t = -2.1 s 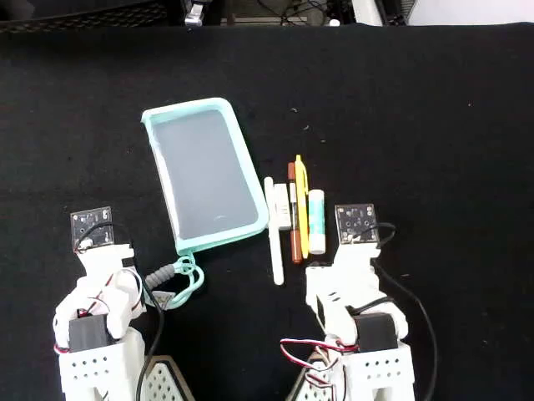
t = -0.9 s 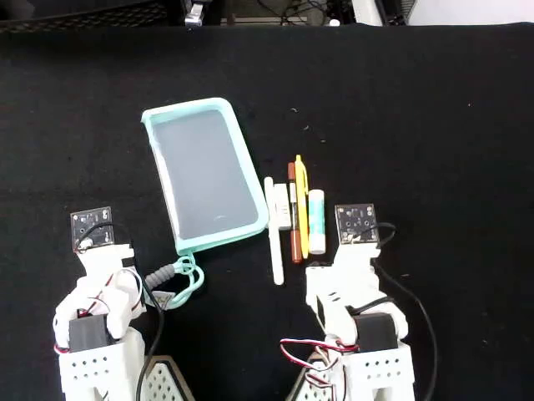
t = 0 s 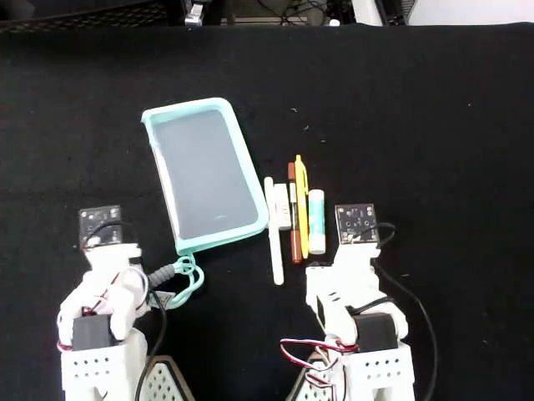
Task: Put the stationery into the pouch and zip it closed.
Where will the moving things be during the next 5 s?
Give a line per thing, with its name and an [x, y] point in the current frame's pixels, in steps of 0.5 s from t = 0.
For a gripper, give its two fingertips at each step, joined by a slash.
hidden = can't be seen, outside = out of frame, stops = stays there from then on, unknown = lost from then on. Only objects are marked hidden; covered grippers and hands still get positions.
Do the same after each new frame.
translucent teal zipper pouch: [205, 175] [205, 175] [205, 175] [205, 175] [205, 175] [205, 174] [205, 173] [204, 169] [203, 167] stops
left gripper: [127, 256]/[133, 255] [150, 241]/[159, 242] [117, 246]/[124, 246] [111, 242]/[130, 234] [109, 243]/[136, 231] [108, 243]/[137, 231] [108, 243]/[137, 231] [108, 241]/[136, 228] [84, 243]/[105, 229] [65, 245]/[81, 231] [62, 246]/[78, 231]
right gripper: [327, 261]/[333, 260] [327, 261]/[333, 260] [327, 252]/[333, 251] [313, 248]/[319, 246] [307, 234]/[314, 230] [270, 235]/[281, 227] [226, 241]/[241, 226] [220, 229]/[239, 209] [209, 242]/[228, 222] [189, 255]/[208, 234] [183, 256]/[203, 235]

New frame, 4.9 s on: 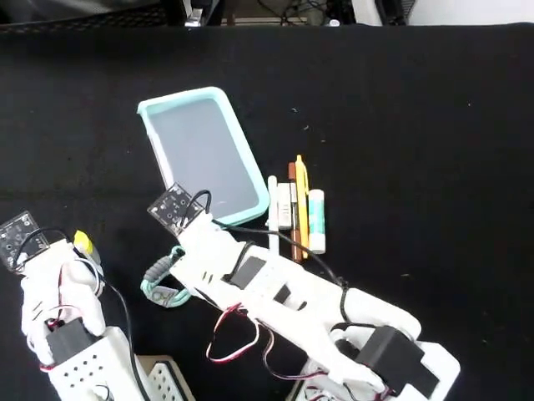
left gripper: [62, 246]/[78, 231] [62, 246]/[78, 231] [62, 246]/[78, 231] [62, 246]/[78, 231] [62, 246]/[78, 231] [62, 246]/[78, 231] [56, 248]/[71, 232] [27, 257]/[38, 240] [30, 254]/[43, 236] [30, 254]/[43, 236] [36, 248]/[49, 230]
right gripper: [183, 255]/[203, 234] [184, 259]/[204, 238] [186, 260]/[206, 239] [187, 255]/[209, 237] [188, 250]/[211, 234] [179, 274]/[200, 253] [181, 297]/[193, 271] [178, 297]/[188, 270] [173, 309]/[180, 282] [173, 294]/[179, 277] [212, 267]/[216, 259]

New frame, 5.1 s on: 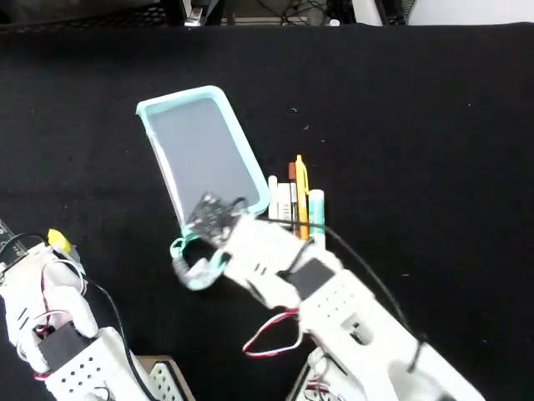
left gripper: [37, 246]/[50, 229] [37, 246]/[50, 228] [37, 245]/[51, 229] [37, 245]/[49, 227] [37, 245]/[49, 227] [37, 245]/[49, 227] [38, 243]/[52, 226] [41, 241]/[55, 224] [60, 235]/[78, 221] [107, 219]/[133, 213] [145, 209]/[179, 211]
right gripper: [219, 261]/[224, 256] [255, 277]/[259, 271] [262, 262]/[266, 256] [252, 253]/[257, 247] [240, 247]/[245, 242] [240, 242]/[245, 236] [245, 248]/[250, 242] [248, 250]/[253, 244] [242, 240]/[247, 235] [232, 223]/[237, 217] [228, 208]/[233, 202]

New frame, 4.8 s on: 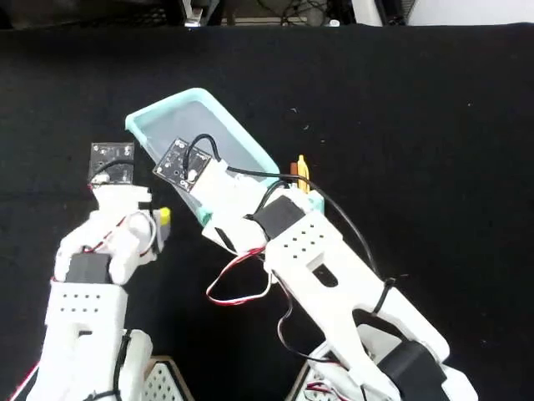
translucent teal zipper pouch: [204, 155] [204, 152] [205, 150] [205, 150] [202, 149] [200, 149] [188, 141] [190, 144] [205, 148] [217, 152] [210, 155]
left gripper: [136, 209]/[166, 209] [158, 210]/[199, 214] [172, 214]/[215, 219] [170, 209]/[212, 209] [166, 206]/[208, 206] [163, 206]/[205, 207] [161, 203]/[169, 204] [139, 199]/[145, 198] [130, 195]/[135, 195] [162, 211]/[201, 210] [142, 211]/[189, 207]
right gripper: [227, 213]/[232, 207] [229, 201]/[234, 195] [231, 196]/[236, 190] [230, 196]/[235, 190] [227, 200]/[232, 194] [224, 203]/[229, 198] [227, 204]/[232, 198] [246, 198]/[251, 192] [254, 193]/[259, 187] [245, 200]/[250, 194] [245, 200]/[250, 194]

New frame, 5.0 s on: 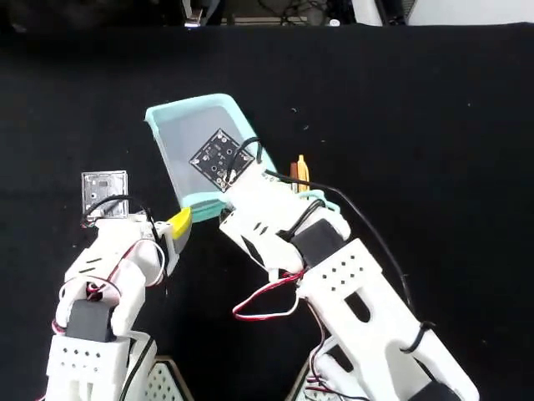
translucent teal zipper pouch: [210, 155] [210, 155] [207, 154] [205, 157] [203, 159] [190, 164] [175, 171] [171, 174] [174, 177] [177, 179] [179, 181]
left gripper: [142, 211]/[189, 207] [157, 211]/[199, 209] [151, 197]/[192, 200] [153, 195]/[194, 202] [148, 198]/[183, 207] [129, 198]/[154, 207] [107, 199]/[120, 205] [103, 200]/[111, 204] [110, 201]/[117, 204] [117, 204]/[124, 207] [124, 207]/[131, 211]
right gripper: [245, 200]/[250, 194] [245, 200]/[250, 194] [236, 209]/[241, 203] [234, 212]/[239, 206] [234, 214]/[239, 208] [244, 205]/[249, 199] [257, 193]/[263, 187] [267, 192]/[273, 187] [275, 200]/[281, 194] [279, 203]/[290, 195] [279, 204]/[300, 192]

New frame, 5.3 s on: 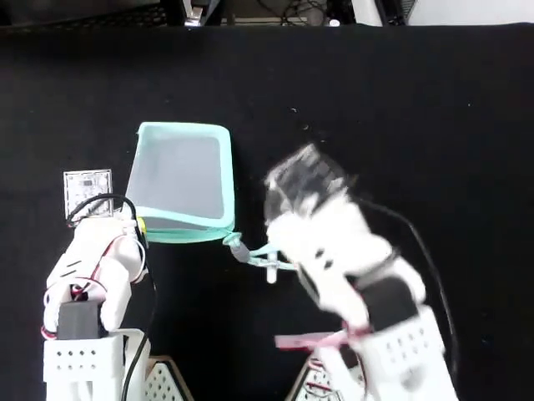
white pen: [274, 230] [274, 229] [274, 228] [273, 230] [278, 235] [329, 246] [359, 249] [371, 247] [369, 243] [367, 242] hidden
right gripper: [279, 205]/[306, 190] [273, 203]/[296, 191] [267, 201]/[285, 192] [259, 200]/[270, 194] [261, 206]/[270, 201] [317, 204]/[327, 202] [349, 214]/[359, 213] [361, 219]/[371, 218] [357, 215]/[368, 212] [354, 204]/[369, 200] [354, 183]/[372, 180]

